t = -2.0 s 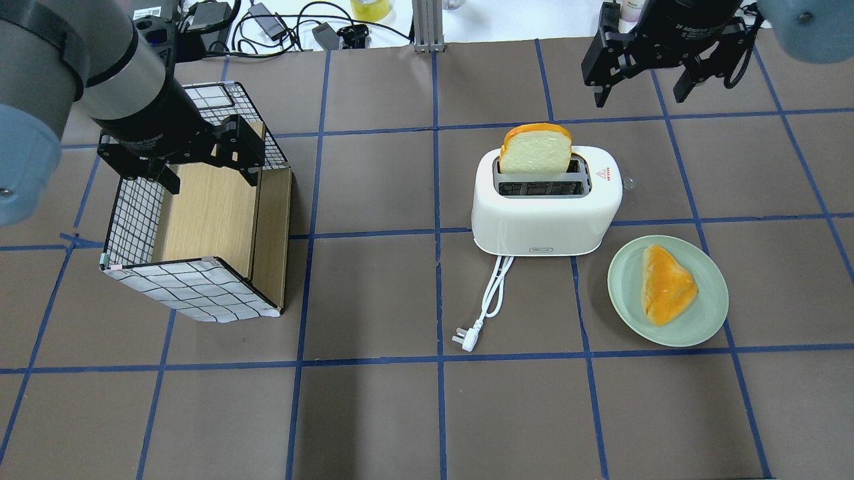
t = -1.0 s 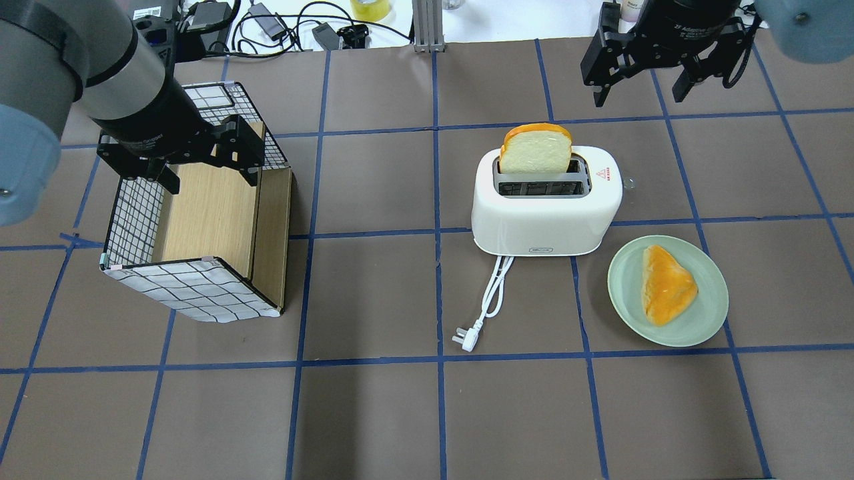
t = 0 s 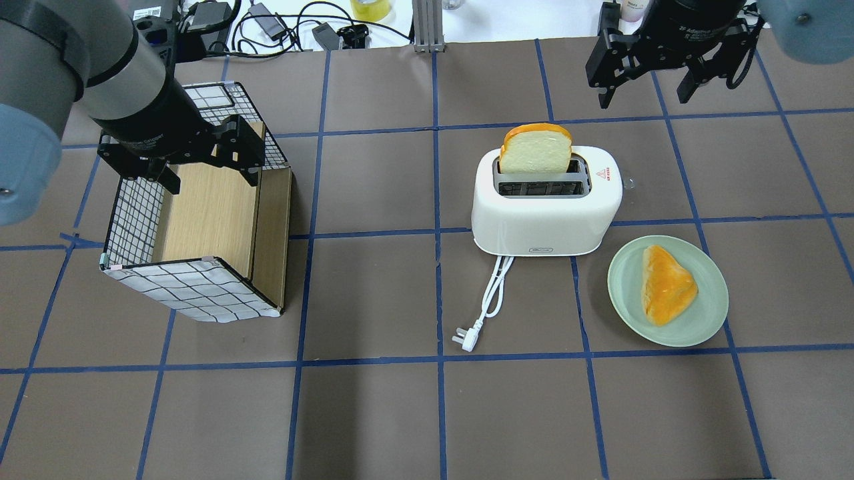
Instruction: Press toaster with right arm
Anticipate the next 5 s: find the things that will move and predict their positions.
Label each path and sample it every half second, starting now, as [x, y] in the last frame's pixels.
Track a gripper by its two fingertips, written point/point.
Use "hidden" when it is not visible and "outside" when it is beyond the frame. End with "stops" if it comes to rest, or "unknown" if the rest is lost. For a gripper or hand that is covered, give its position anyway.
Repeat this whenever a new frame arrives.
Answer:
robot's right gripper: [605, 102]/[678, 98] [652, 94]/[724, 84] [686, 86]/[747, 80] [675, 80]/[722, 86] [663, 113]/[688, 121] [677, 162]/[681, 163] [667, 186]/[667, 186] [668, 168]/[669, 168] [648, 155]/[649, 155] [639, 154]/[639, 154] [637, 168]/[637, 168]

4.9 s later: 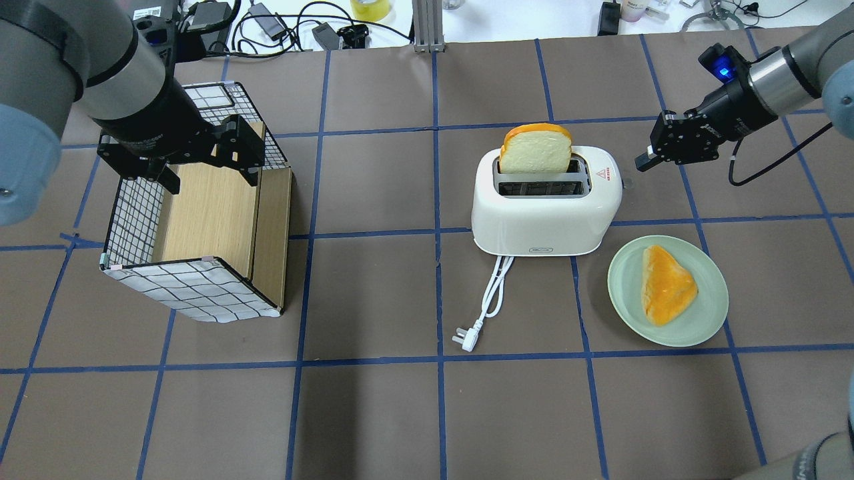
bread slice: [536, 151] [536, 151] [536, 151] [536, 153] [535, 156] [535, 162] [537, 167] [540, 180] [539, 171] [538, 160] [536, 151]
robot's right gripper: [638, 167]/[638, 167] [633, 175]/[633, 176] [628, 186]/[628, 186] [626, 186]/[626, 186] [625, 182]/[625, 182] [624, 185]/[624, 186] [622, 192]/[622, 192] [619, 197]/[620, 197] [637, 179]/[637, 179] [671, 149]/[671, 149] [733, 125]/[734, 125]

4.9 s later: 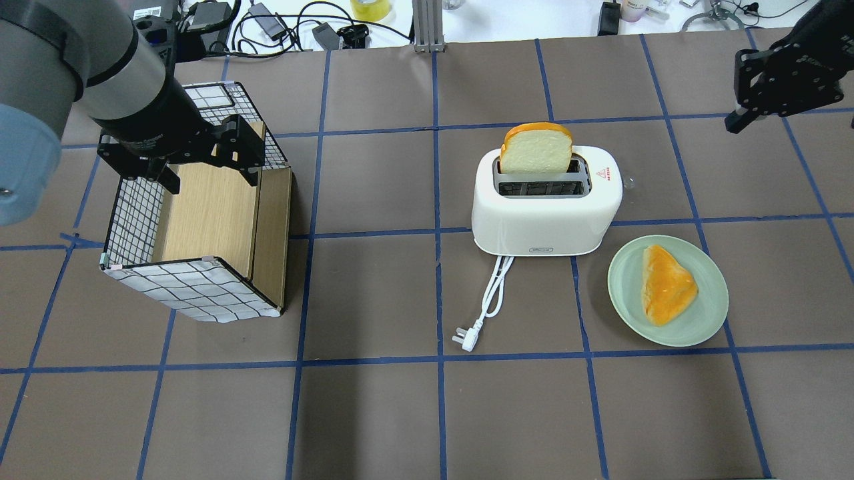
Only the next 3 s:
robot's right gripper: [729, 127]/[729, 127] [704, 116]/[704, 116] [645, 115]/[652, 116] [608, 104]/[666, 109] [601, 105]/[674, 105] stops

